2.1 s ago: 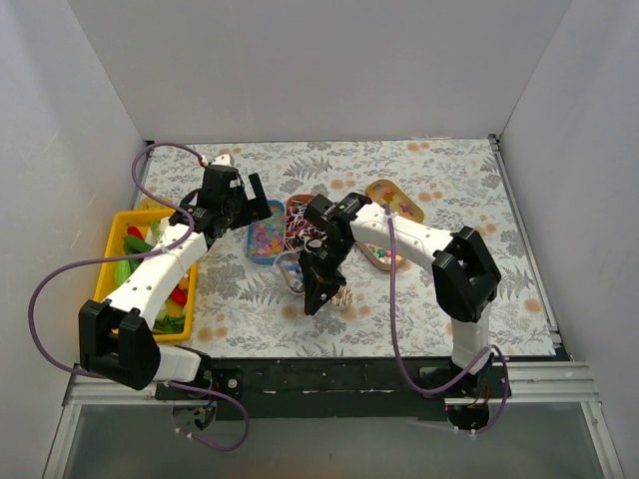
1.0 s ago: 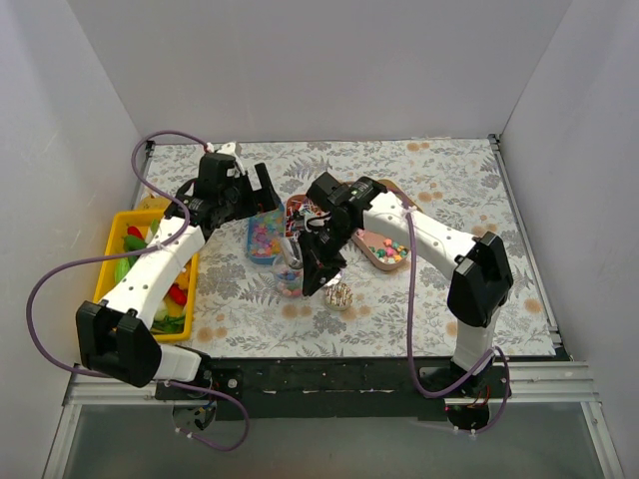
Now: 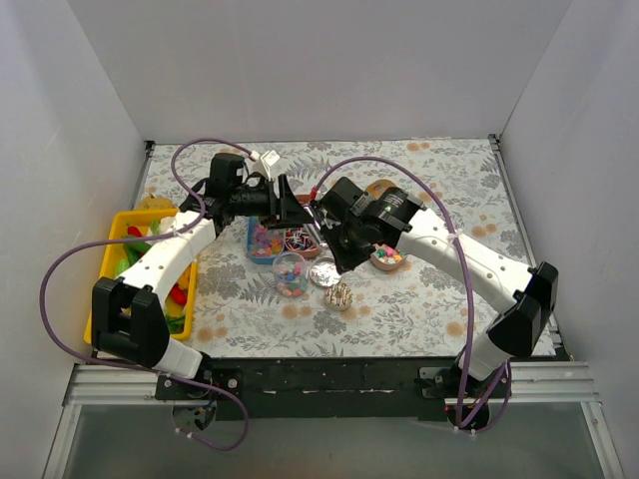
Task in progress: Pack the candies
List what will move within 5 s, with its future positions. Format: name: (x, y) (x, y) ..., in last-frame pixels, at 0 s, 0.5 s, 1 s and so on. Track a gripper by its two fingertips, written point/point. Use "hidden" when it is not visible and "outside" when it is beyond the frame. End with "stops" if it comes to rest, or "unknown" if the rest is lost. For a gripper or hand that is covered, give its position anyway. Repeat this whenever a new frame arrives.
metal scoop: (316, 231) (318, 231) (320, 229) (321, 228) (321, 228) (321, 224) (315, 240) (314, 243) (315, 246) (312, 246) (309, 240)
robot's left gripper: (304, 224)/(313, 219) (314, 226)/(315, 225) (314, 227)/(315, 226) (315, 227)/(316, 225) (316, 228)/(317, 226) (294, 217)/(307, 196) (280, 186)/(297, 177) (292, 188)/(305, 184) (297, 194)/(307, 192) (305, 196)/(310, 195) (304, 196)/(307, 195)
robot's right gripper: (340, 270)/(341, 269) (343, 273)/(346, 271) (343, 268)/(361, 257) (347, 264)/(359, 256) (349, 259)/(351, 258) (339, 251)/(341, 250) (325, 255)/(327, 255) (321, 253)/(323, 253) (326, 255)/(327, 255) (321, 254)/(323, 254) (319, 248)/(320, 248)

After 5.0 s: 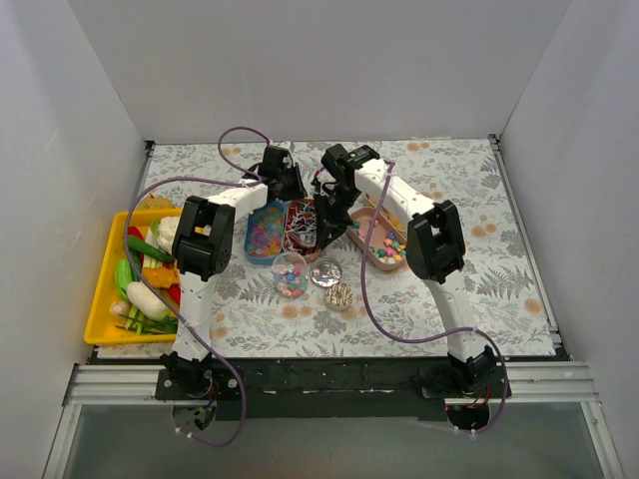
metal scoop: (309, 239) (307, 231) (305, 226) (307, 225) (310, 225) (314, 225) (316, 226) (318, 227) (317, 226) (316, 226) (307, 245)
brown tray of lollipops: (302, 230) (302, 230) (304, 230) (307, 229) (310, 229) (314, 230) (316, 232) stops
round silver lid: (326, 271) (326, 271) (326, 271) (330, 271) (333, 272) (335, 273) (339, 274) (344, 276) stops
robot's left gripper: (304, 196)/(307, 195) (302, 197)/(305, 196) (301, 197)/(304, 196) (300, 197)/(303, 196) (299, 198)/(302, 197) (298, 200)/(301, 199) (298, 200)/(301, 199) (298, 200)/(300, 199) (297, 200)/(300, 199) (284, 189)/(291, 185) (262, 187)/(290, 172)
robot's right gripper: (319, 248)/(320, 248) (316, 247)/(317, 247) (312, 250)/(314, 250) (316, 253)/(318, 252) (320, 253)/(322, 252) (324, 252)/(326, 252) (325, 250)/(327, 249) (332, 255)/(334, 254) (332, 253)/(333, 253) (332, 252)/(334, 251) (328, 282)/(330, 281)

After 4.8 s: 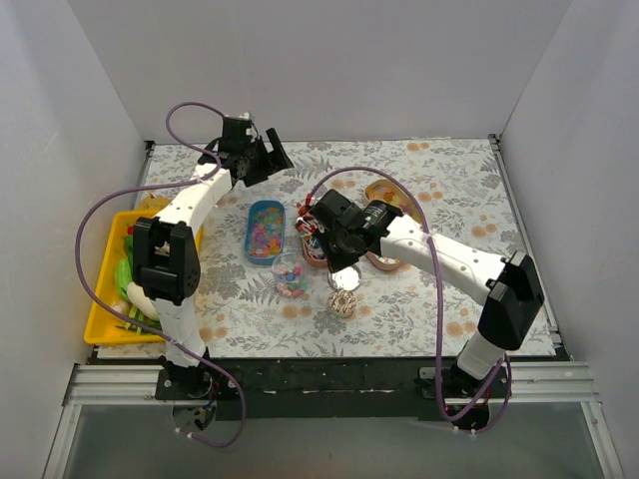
metal scoop: (313, 234) (301, 259) (298, 271) (298, 278) (299, 281) (299, 282) (308, 271) (319, 256) (324, 245) (321, 240) (320, 236)
robot's left gripper: (267, 178)/(292, 165) (255, 198)/(284, 183) (248, 211)/(278, 197) (243, 206)/(274, 191) (242, 206)/(273, 191) (242, 206)/(273, 191) (243, 206)/(274, 191) (257, 195)/(286, 181) (294, 186)/(316, 178) (310, 194)/(327, 189) (315, 201)/(323, 199)
robot's right gripper: (332, 269)/(334, 268) (322, 295)/(324, 294) (318, 308)/(320, 307) (318, 303)/(319, 302) (313, 308)/(315, 307) (313, 310)/(315, 310) (310, 292)/(312, 292) (339, 259)/(341, 259) (332, 268)/(334, 268) (329, 263)/(331, 264) (326, 258)/(328, 258)

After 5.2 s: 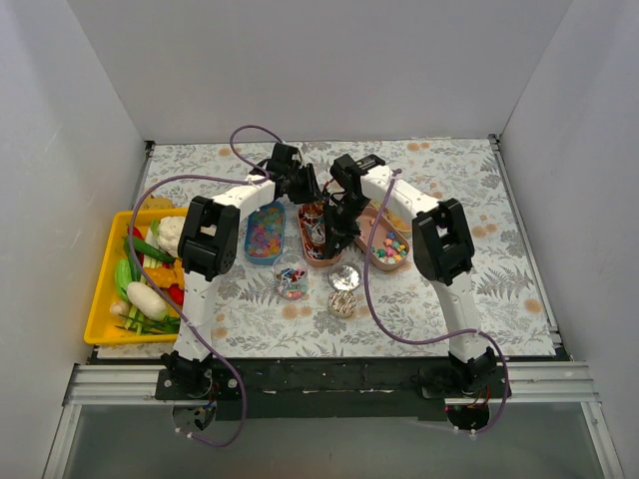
metal scoop: (319, 235) (318, 233) (317, 229) (317, 226) (324, 230) (330, 250) (328, 251) (325, 244) (322, 237) (322, 232) (322, 229)
round silver lid: (344, 276) (344, 276) (344, 276) (344, 276) (349, 277) (354, 280) (355, 280) stops
robot's right gripper: (326, 257)/(328, 257) (327, 258)/(328, 258) (329, 259)/(331, 258) (333, 254)/(335, 253) (338, 258)/(340, 258) (343, 282)/(345, 281) (337, 278)/(339, 278) (333, 264)/(335, 264) (335, 264)/(336, 264) (339, 268)/(341, 267) (342, 266)/(344, 265)

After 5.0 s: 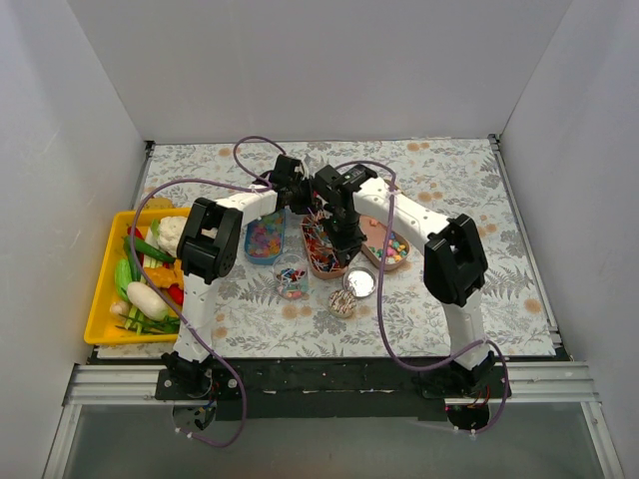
metal scoop: (323, 229) (321, 239) (314, 242) (295, 269) (292, 279) (295, 278) (296, 276) (297, 271) (306, 261) (319, 245) (329, 241)
blue tray of candies: (265, 232) (265, 232) (265, 232) (265, 232) (265, 232) (265, 232) (265, 232) (265, 232) (266, 230) (281, 228) (296, 231)
robot's left gripper: (319, 211)/(323, 211) (317, 210)/(321, 209) (306, 205)/(316, 204) (260, 191)/(277, 185) (236, 215)/(256, 205) (231, 215)/(253, 205) (232, 218)/(253, 208) (244, 232)/(253, 228) (246, 233)/(248, 232) (261, 234)/(262, 233) (277, 237)/(279, 236)
robot's right gripper: (342, 266)/(344, 265) (346, 277)/(348, 276) (340, 278)/(341, 277) (318, 308)/(320, 306) (312, 319)/(314, 318) (307, 315)/(308, 315) (302, 310)/(304, 311) (302, 298)/(304, 299) (313, 294)/(315, 295) (323, 281)/(325, 281) (336, 275)/(338, 276)

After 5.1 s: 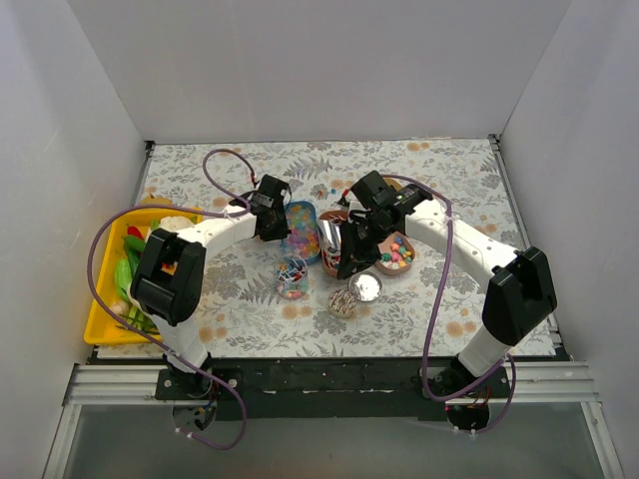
metal scoop: (332, 241) (339, 242) (345, 243) (338, 243) (337, 233) (334, 227) (334, 227) (331, 229) (325, 235) (319, 241) (321, 250)
robot's left gripper: (282, 237)/(284, 237) (285, 236)/(299, 233) (300, 205)/(326, 200) (326, 231)/(338, 228) (337, 231)/(339, 230) (330, 226)/(331, 223) (329, 228)/(331, 225) (320, 228)/(328, 212) (283, 192)/(297, 178) (279, 211)/(293, 203) (285, 206)/(299, 200)
robot's right gripper: (339, 276)/(341, 276) (344, 279)/(346, 279) (357, 283)/(359, 283) (355, 281)/(357, 280) (359, 275)/(372, 269) (359, 256)/(373, 248) (359, 250)/(363, 248) (357, 245)/(359, 244) (336, 256)/(338, 256) (327, 247)/(329, 247) (330, 253)/(332, 253)

